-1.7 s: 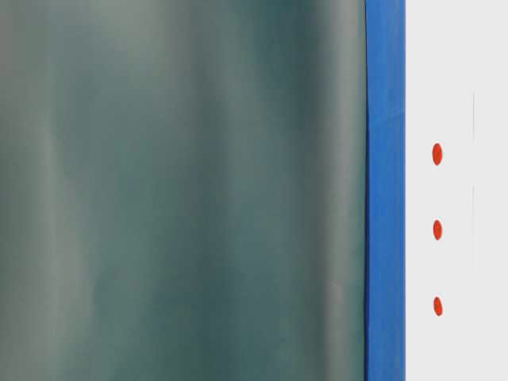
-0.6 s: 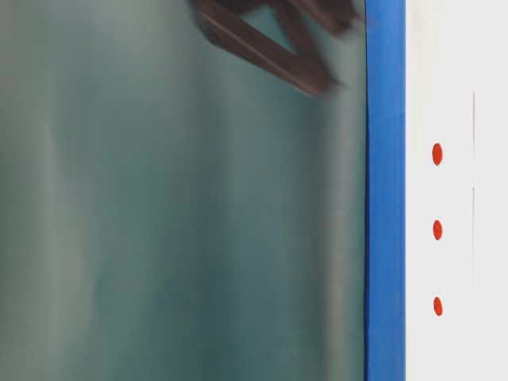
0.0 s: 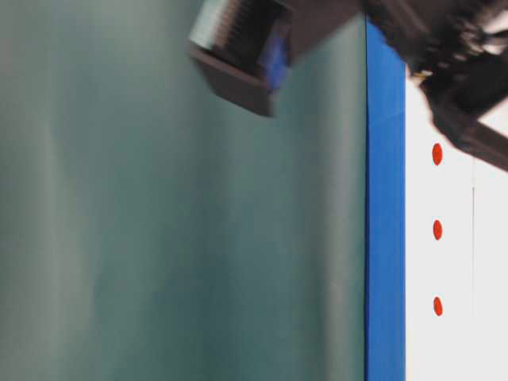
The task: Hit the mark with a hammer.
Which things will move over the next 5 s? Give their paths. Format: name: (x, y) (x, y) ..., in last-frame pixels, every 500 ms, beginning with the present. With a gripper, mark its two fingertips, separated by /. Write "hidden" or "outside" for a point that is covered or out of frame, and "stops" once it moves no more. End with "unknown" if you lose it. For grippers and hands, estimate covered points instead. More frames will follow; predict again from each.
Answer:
wooden mallet: hidden hidden hidden hidden (335, 256) (297, 248) (251, 256) (202, 258) (188, 258) stops
right gripper: (506, 190)/(506, 198) (506, 202)/(506, 209) (506, 213)/(506, 220) (459, 218)/(452, 221) (357, 219)/(338, 219) (310, 227)/(296, 223) (269, 235)/(242, 234) (223, 247)/(188, 249) (208, 251)/(173, 254) stops

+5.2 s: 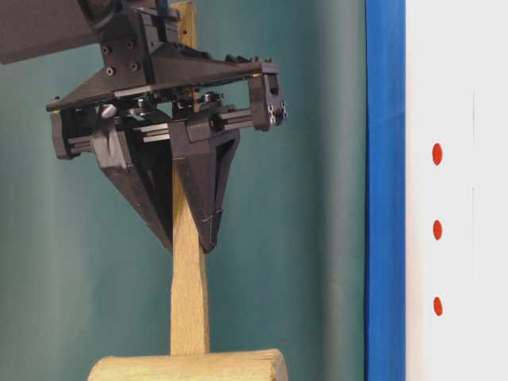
wooden mallet: (189, 258) (190, 258) (191, 258) (196, 259) (206, 260) (215, 258) (215, 257) (215, 255) (215, 254) (231, 246) (238, 218)
right gripper: (209, 252)/(174, 254) (210, 251)/(175, 252) (211, 251)/(176, 253) (215, 249)/(163, 252) (216, 233)/(162, 235) (226, 206)/(197, 207) (241, 200)/(216, 198) (245, 199)/(231, 201) (245, 199)/(233, 201) (252, 187)/(239, 187) (254, 141)/(242, 141)
left gripper: outside (164, 340)/(165, 356) (170, 334)/(169, 345) (176, 333)/(173, 341) (188, 336)/(182, 335) (203, 341)/(192, 326) (203, 343)/(192, 328) (201, 345)/(189, 328) (199, 344)/(188, 327) (189, 351)/(188, 329) (190, 379)/(194, 379)

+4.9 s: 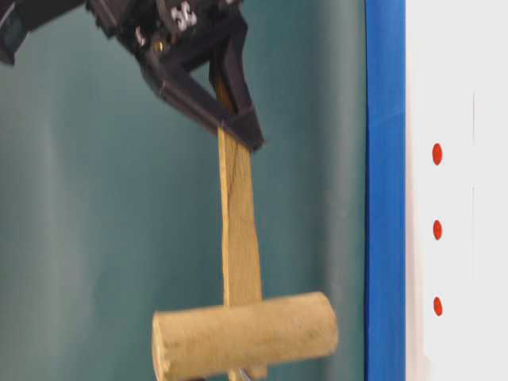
wooden mallet: (240, 222) (231, 208) (229, 216) (304, 220) (354, 218) (280, 190) (356, 163) (348, 152) (221, 126) (361, 97) (303, 110)
right gripper: (256, 148)/(244, 148) (248, 123)/(237, 122) (249, 145)/(238, 143) (321, 152)/(311, 149) (368, 150)/(358, 148) (299, 112)/(289, 110) (362, 75)/(351, 73) (357, 71)/(347, 68) (255, 19)/(243, 18) (387, 0)/(375, 0) (328, 3)/(316, 1)

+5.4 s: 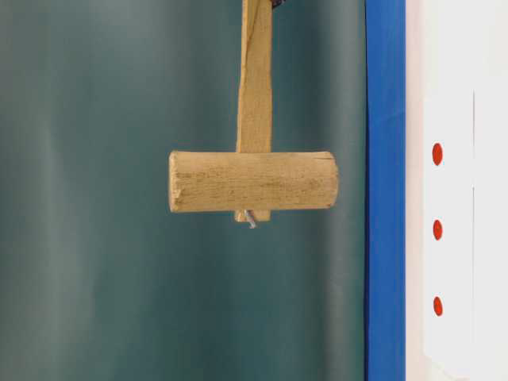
wooden mallet: (254, 121) (263, 182) (262, 225) (257, 249) (256, 251) (254, 250) (255, 250) (261, 250) (269, 251) (263, 251) (254, 253)
right gripper: (278, 5)/(266, 2) (283, 82)/(271, 80) (281, 139)/(269, 137) (279, 182)/(266, 179) (277, 183)/(264, 180) (275, 183)/(263, 180) (275, 183)/(263, 180) (275, 185)/(259, 182) (272, 187)/(248, 187) (272, 187)/(240, 191) (286, 190)/(251, 195)
left gripper: outside outside outside outside outside (272, 338)/(240, 337) (272, 333)/(241, 335) (274, 331)/(246, 334) (267, 326)/(265, 329) (243, 314)/(282, 324) (222, 311)/(279, 326)

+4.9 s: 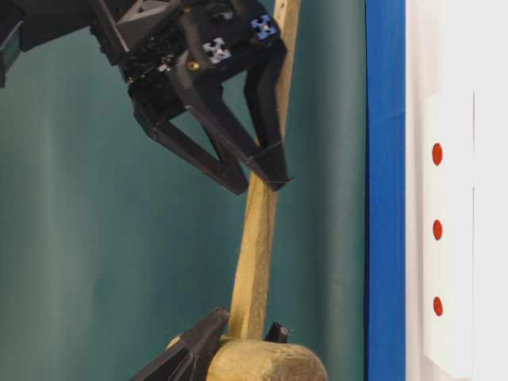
wooden mallet: (255, 252) (253, 254) (255, 254) (262, 253) (272, 232) (256, 201) (283, 220) (371, 253) (429, 266) hidden hidden
right gripper: (279, 187)/(241, 193) (309, 198)/(282, 202) (311, 197)/(292, 203) (309, 192)/(292, 199) (312, 152)/(297, 159) (300, 106)/(286, 114) (336, 107)/(323, 116) (444, 109)/(420, 121) (503, 138)/(486, 148) (506, 164)/(506, 173) (506, 168)/(506, 178)
left gripper: (223, 310)/(279, 325) (219, 315)/(279, 329) (219, 313)/(282, 330) (208, 320)/(291, 340) (216, 354)/(298, 367) outside outside outside outside outside outside

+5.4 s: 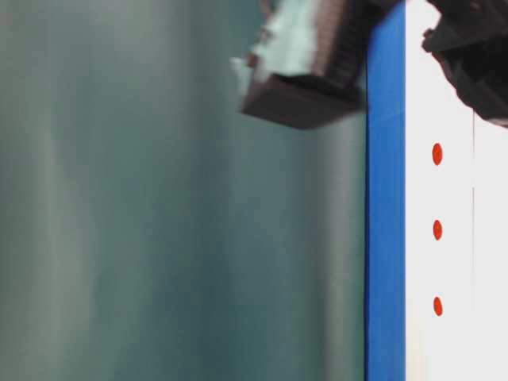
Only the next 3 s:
right gripper: (506, 171)/(506, 183) (414, 166)/(406, 172) (320, 162)/(304, 162) (226, 105)/(208, 100) (167, 24)/(155, 16) outside outside

